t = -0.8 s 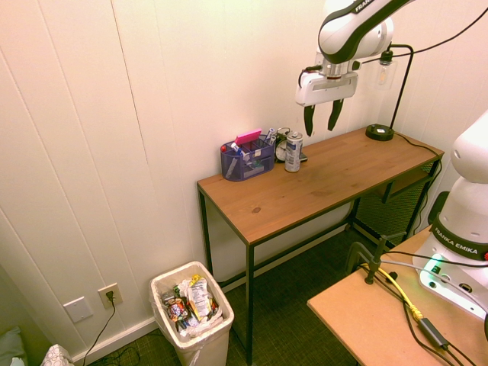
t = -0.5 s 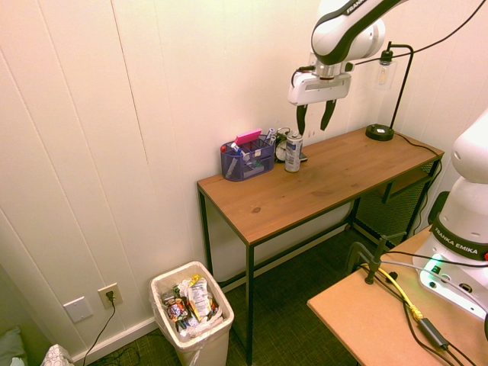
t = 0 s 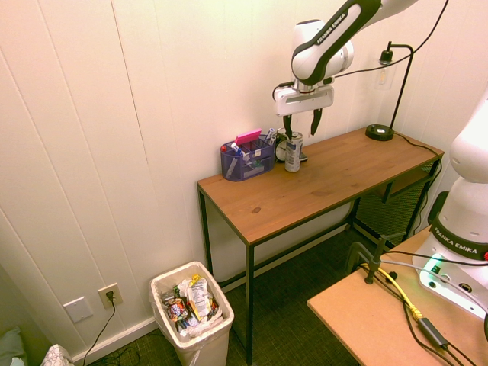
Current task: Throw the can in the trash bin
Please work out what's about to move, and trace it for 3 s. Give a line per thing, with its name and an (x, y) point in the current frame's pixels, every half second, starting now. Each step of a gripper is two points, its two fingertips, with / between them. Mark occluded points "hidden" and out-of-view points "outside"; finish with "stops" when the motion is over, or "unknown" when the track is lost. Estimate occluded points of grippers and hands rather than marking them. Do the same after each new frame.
silver drink can: (294, 152) (294, 152) (293, 152) (292, 152) (261, 171) (222, 195) (198, 209)
robot gripper: (291, 140)/(313, 136) (288, 146)/(308, 142) (288, 146)/(306, 143) (290, 146)/(305, 143) (258, 165)/(273, 161) (218, 189)/(234, 182) (194, 204)/(210, 195)

